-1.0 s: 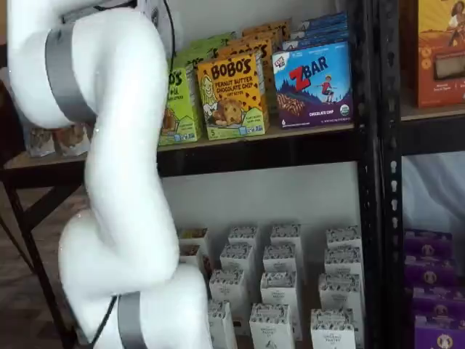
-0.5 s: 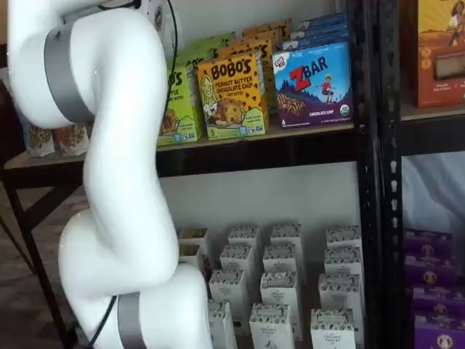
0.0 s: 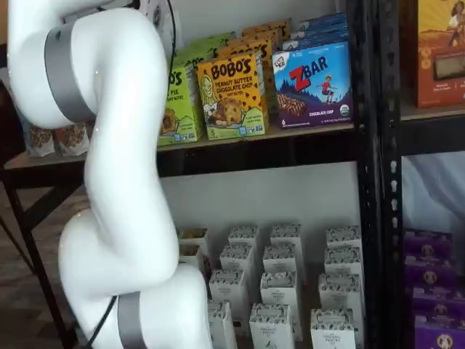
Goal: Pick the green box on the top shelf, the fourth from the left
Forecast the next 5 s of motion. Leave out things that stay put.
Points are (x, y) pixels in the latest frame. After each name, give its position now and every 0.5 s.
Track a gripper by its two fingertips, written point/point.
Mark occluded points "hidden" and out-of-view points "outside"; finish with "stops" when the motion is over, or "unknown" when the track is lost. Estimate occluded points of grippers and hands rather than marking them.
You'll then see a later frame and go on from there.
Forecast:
robot gripper: (142, 68)/(151, 65) (146, 68)/(155, 65) (151, 68)/(160, 65) (154, 69)/(163, 66) (156, 70)/(165, 67) (157, 76)/(166, 73) (157, 80)/(166, 77) (157, 82)/(166, 80) stops

